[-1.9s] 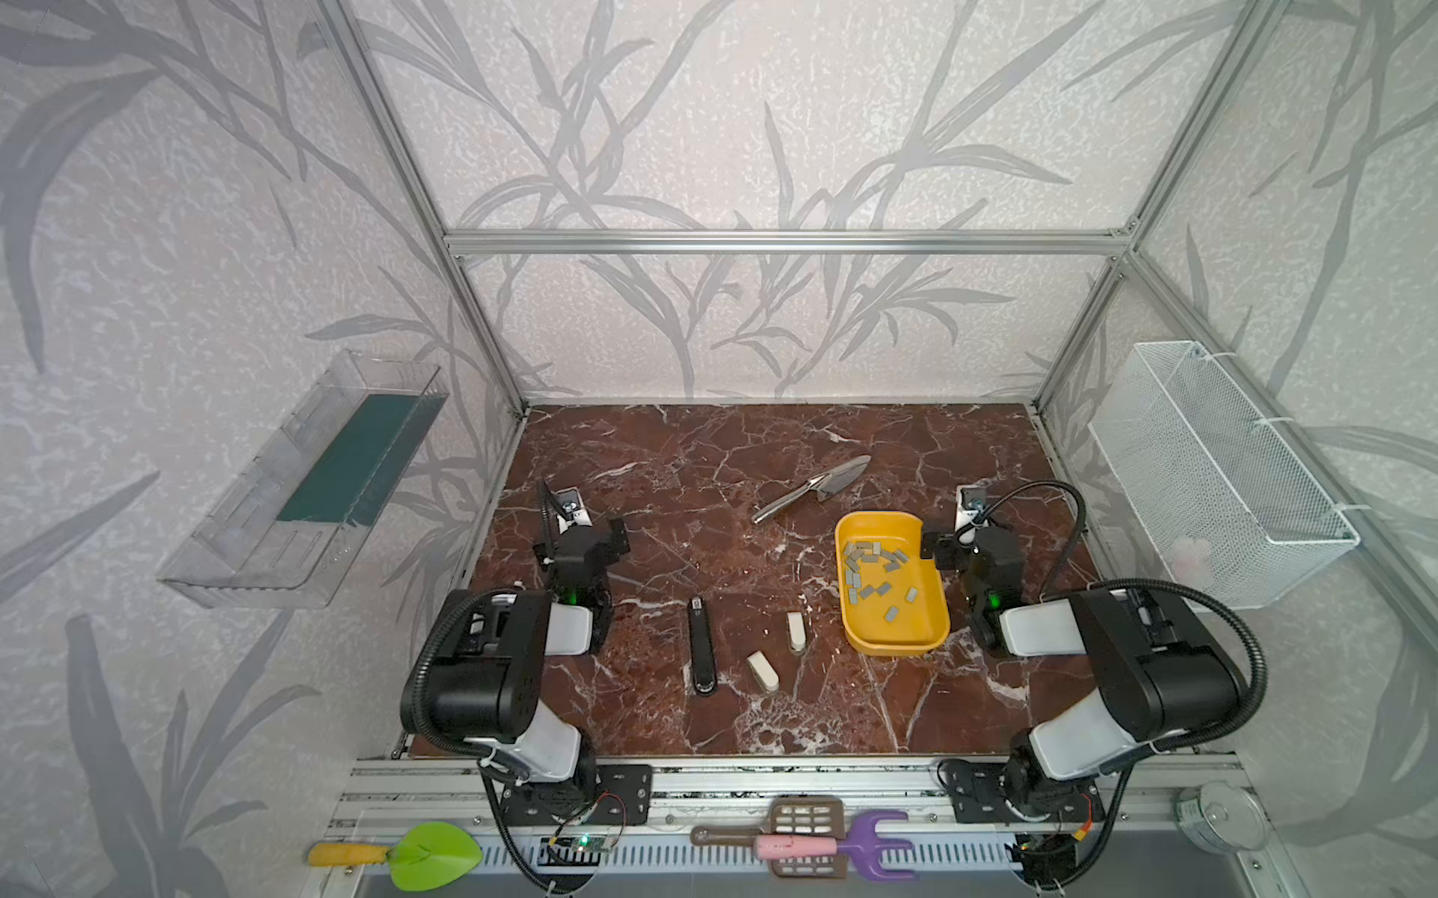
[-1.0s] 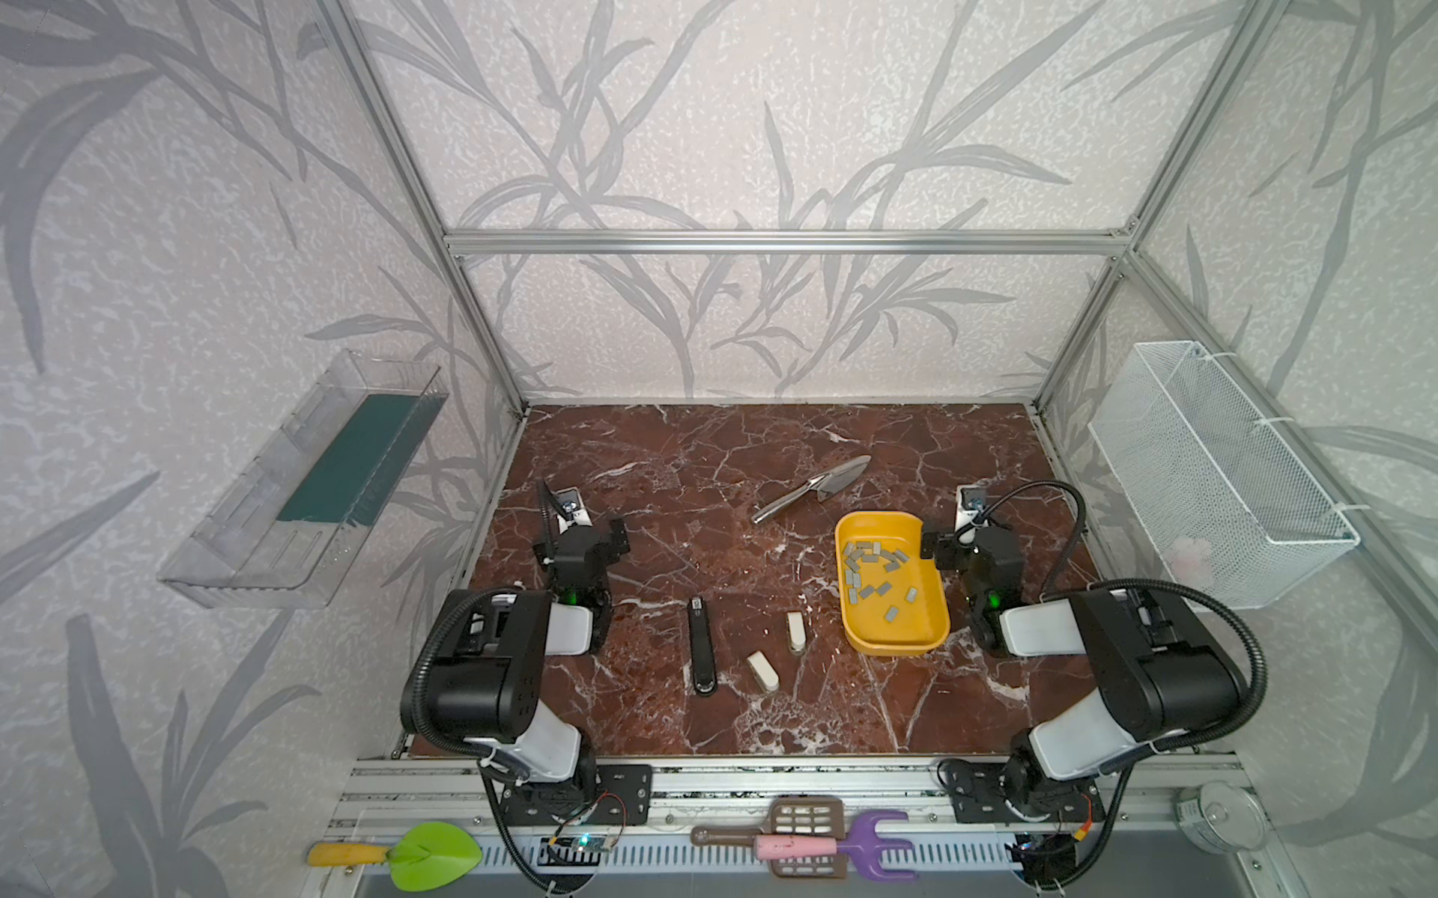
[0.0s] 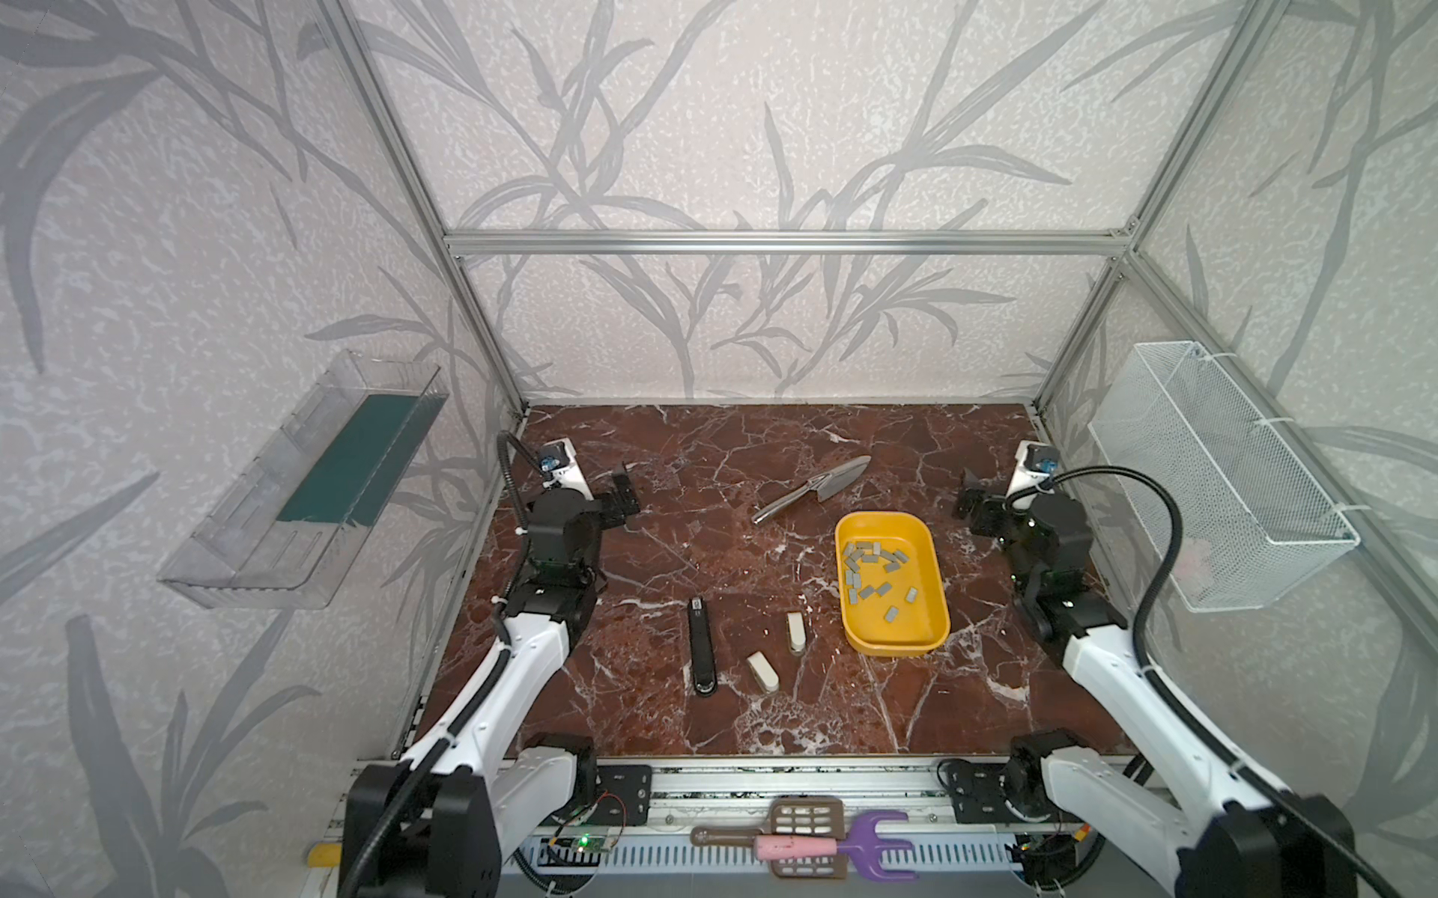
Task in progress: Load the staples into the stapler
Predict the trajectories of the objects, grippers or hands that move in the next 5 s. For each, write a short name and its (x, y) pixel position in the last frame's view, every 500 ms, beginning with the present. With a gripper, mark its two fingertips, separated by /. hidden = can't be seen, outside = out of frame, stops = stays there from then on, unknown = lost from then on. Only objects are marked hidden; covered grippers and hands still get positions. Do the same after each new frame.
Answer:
robot's left gripper: (564, 478)/(621, 464) (564, 503)/(613, 474) (546, 520)/(593, 484) (581, 456)/(624, 427) (622, 390)/(664, 382) (699, 411)/(728, 451) (784, 547)/(776, 584) (802, 593)/(788, 626) (808, 610)/(789, 642) (810, 624)/(796, 644) (813, 625)/(798, 647)
robot's right gripper: (961, 470)/(1022, 477) (957, 501)/(1004, 505) (946, 510)/(980, 521) (931, 509)/(953, 523) (933, 446)/(959, 464) (931, 475)/(969, 496) (951, 459)/(1000, 479) (939, 427)/(986, 444) (925, 450)/(970, 469) stops

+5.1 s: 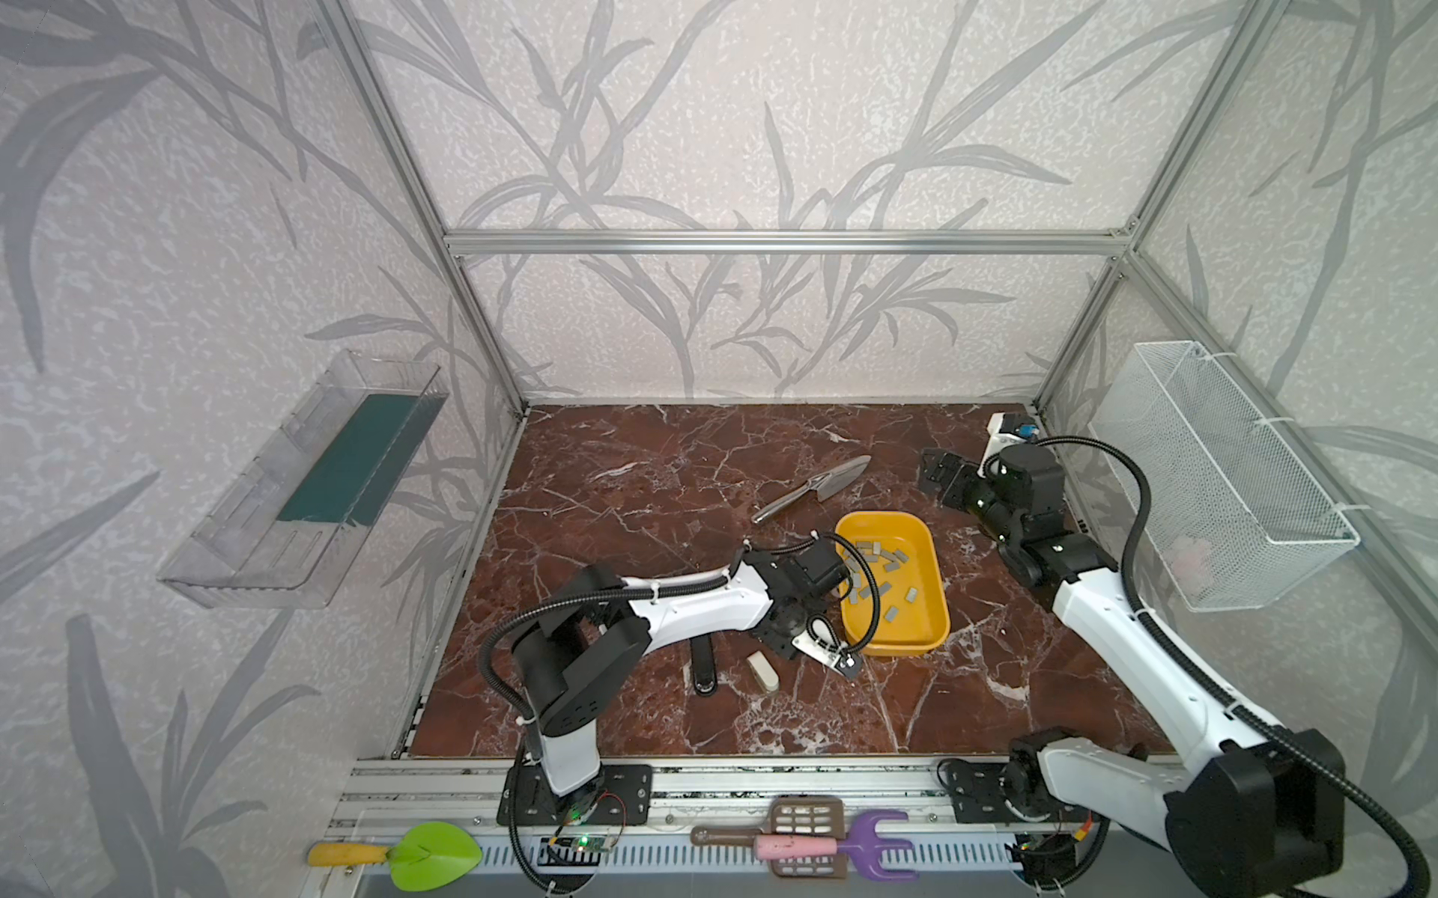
robot's left gripper: (814, 625)/(798, 647) (815, 631)/(805, 646) (819, 609)/(814, 618) (787, 486)/(789, 497) (786, 517)/(788, 528) (793, 524)/(794, 535) (796, 544)/(796, 555) (800, 563)/(799, 575) stops
robot's right gripper: (922, 451)/(969, 467) (917, 450)/(966, 465) (916, 447)/(965, 461) (900, 484)/(935, 503) (820, 539)/(858, 535) (820, 551)/(856, 546) (801, 566)/(824, 562) (805, 564)/(823, 561) (805, 563)/(820, 562) (806, 568)/(821, 566) (827, 551)/(846, 548)

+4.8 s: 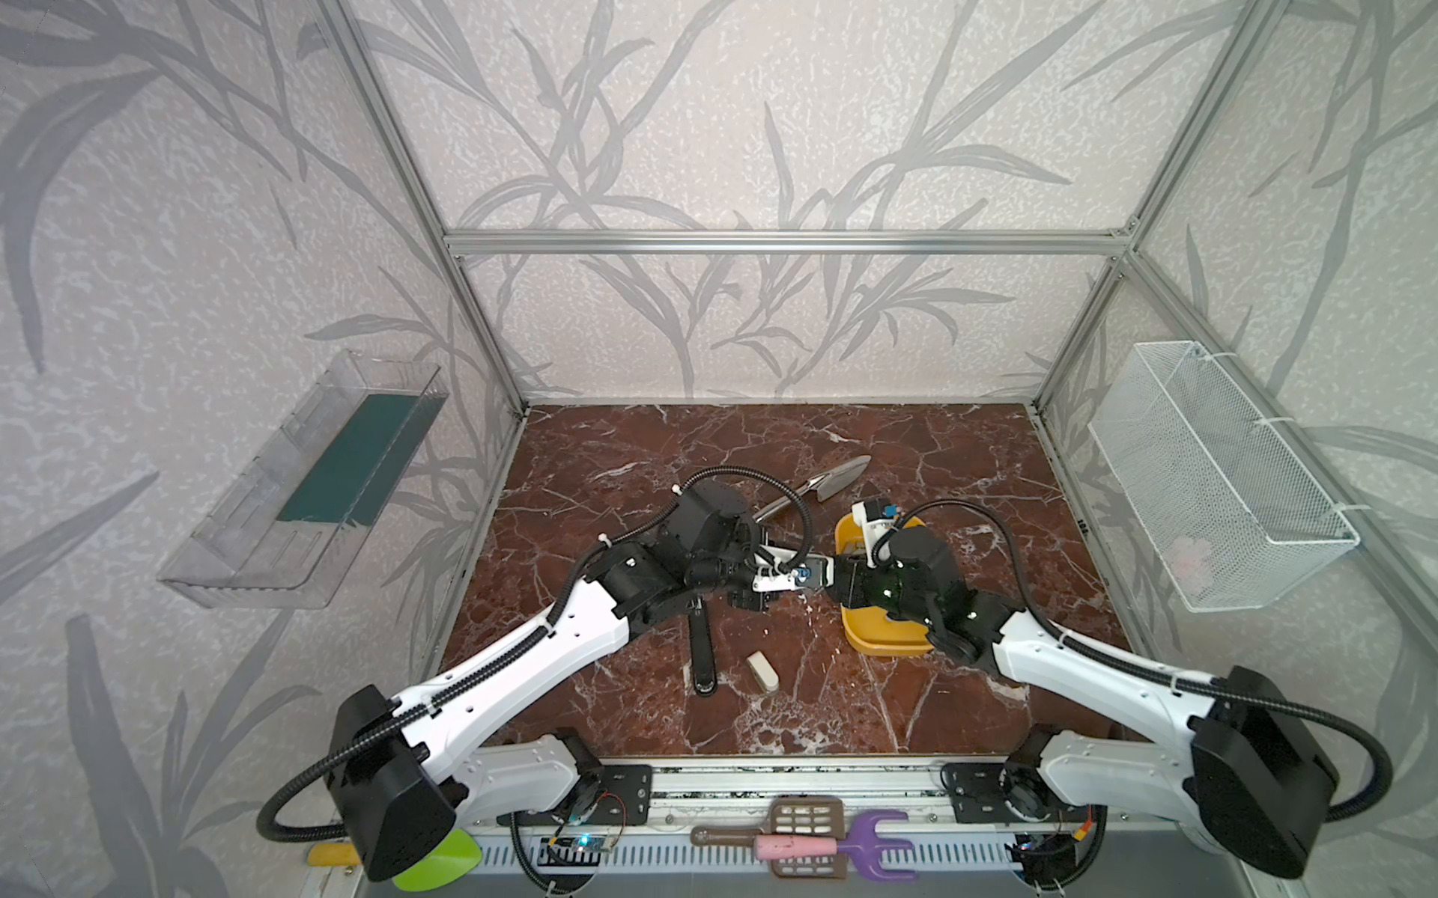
robot's left gripper: (805, 557)/(805, 569) (806, 559)/(806, 571) (807, 562)/(806, 574) (804, 561)/(804, 573) (813, 550)/(814, 563) (812, 547)/(812, 559) (812, 574)/(811, 588) (814, 597)/(811, 610) (813, 603)/(810, 616) (813, 603)/(810, 616) (788, 512)/(798, 562)
robot's right gripper: (809, 564)/(827, 563) (844, 558)/(859, 549) (811, 556)/(816, 551) (801, 553)/(805, 551) (789, 571)/(799, 565) (820, 568)/(846, 543) (792, 614)/(810, 574) (787, 619)/(795, 593) (786, 622)/(795, 591) (784, 618)/(790, 598) (794, 584)/(804, 571)

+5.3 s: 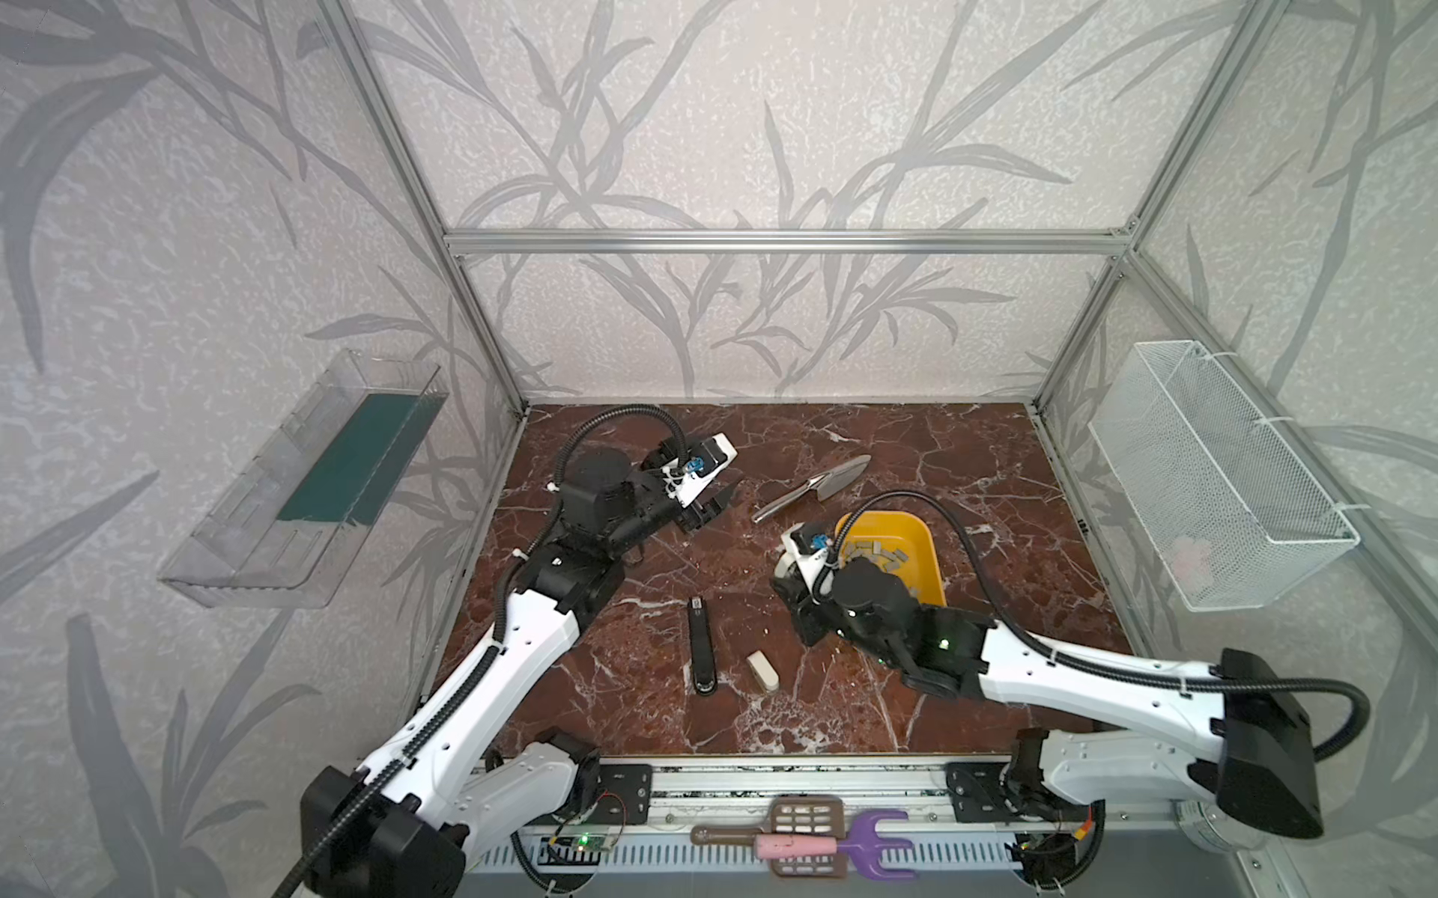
robot's left gripper: (717, 438)/(744, 477) (719, 453)/(742, 492) (721, 454)/(743, 493) (723, 455)/(745, 495) (734, 468)/(751, 507) (735, 532)/(736, 574) (757, 592)/(747, 630) (771, 619)/(758, 653) (786, 665)/(768, 693) stops
robot's right gripper: (774, 578)/(787, 568) (767, 608)/(780, 600) (788, 599)/(801, 593) (785, 601)/(802, 594) (778, 597)/(810, 585) (781, 629)/(812, 621) (804, 621)/(838, 616) (873, 581)/(913, 578) stops

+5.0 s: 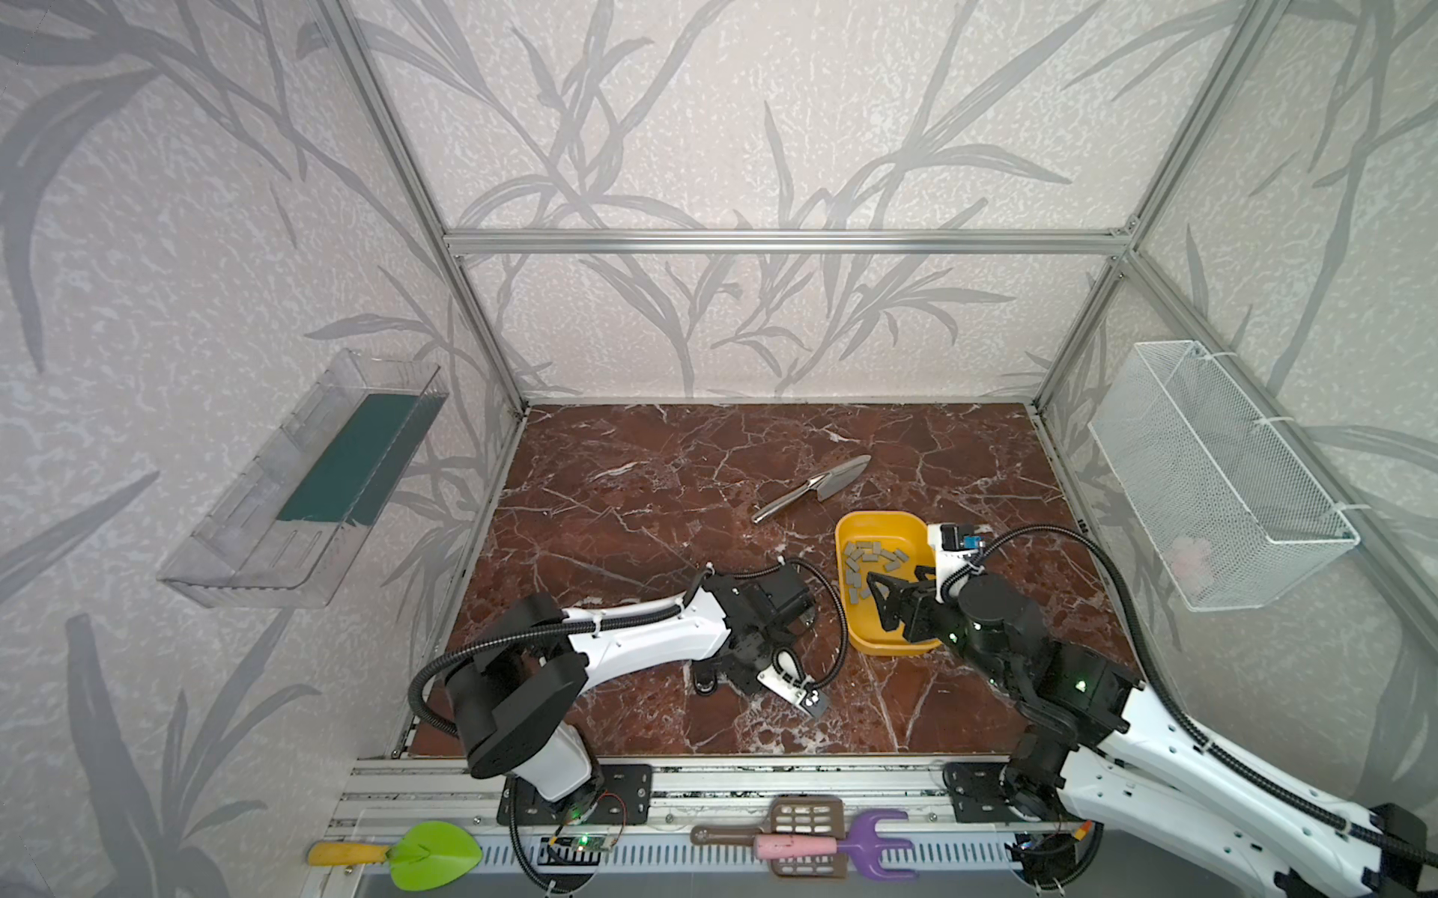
robot's left gripper: (784, 672)/(773, 686) (783, 677)/(777, 685) (788, 618)/(783, 628) (793, 605)/(789, 617) (798, 599)/(795, 610) (802, 595)/(800, 606) stops
robot's right gripper: (869, 575)/(913, 569) (868, 576)/(911, 569) (878, 572)/(912, 567) (850, 584)/(873, 573) (830, 596)/(851, 584) (822, 600)/(842, 589) (816, 598)/(832, 590) (806, 604)/(820, 596) stops

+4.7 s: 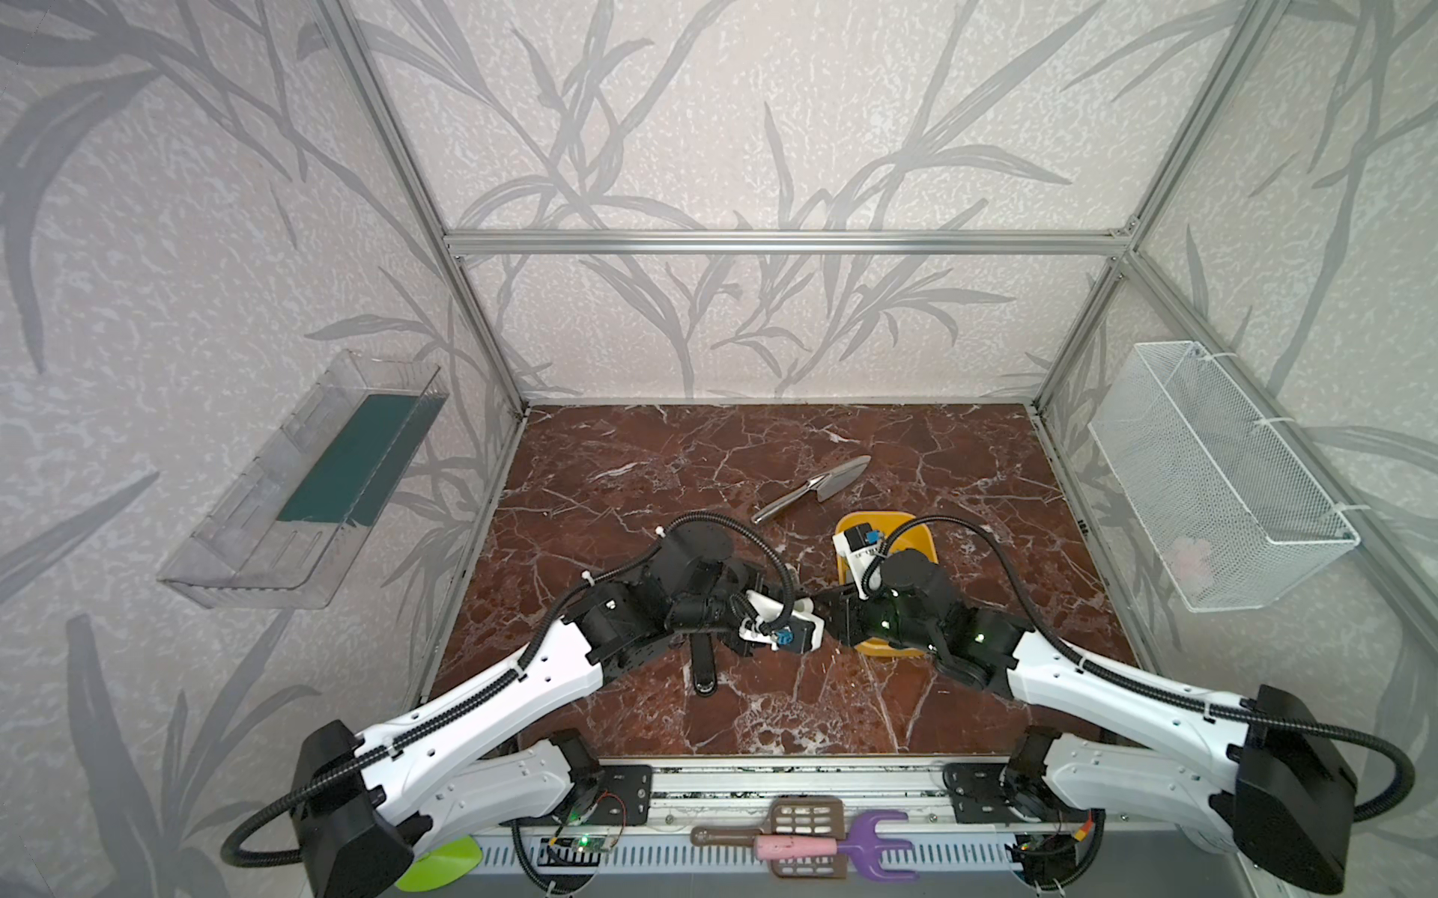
robot's left gripper: (808, 602)/(805, 614) (809, 603)/(806, 615) (810, 604)/(807, 616) (810, 604)/(808, 616) (810, 604)/(808, 616) (810, 604)/(807, 616) (813, 607)/(811, 619) (814, 605)/(812, 618) (818, 598)/(816, 611) (829, 611)/(827, 625) (834, 628)/(832, 642)
robot's right gripper: (803, 602)/(815, 597) (818, 594)/(830, 589) (818, 595)/(827, 588) (838, 588)/(847, 584) (828, 604)/(835, 595) (807, 610)/(815, 603) (798, 612)/(807, 605) (810, 601)/(823, 590) (821, 639)/(843, 592) (808, 659)/(822, 606) (803, 655)/(817, 604)

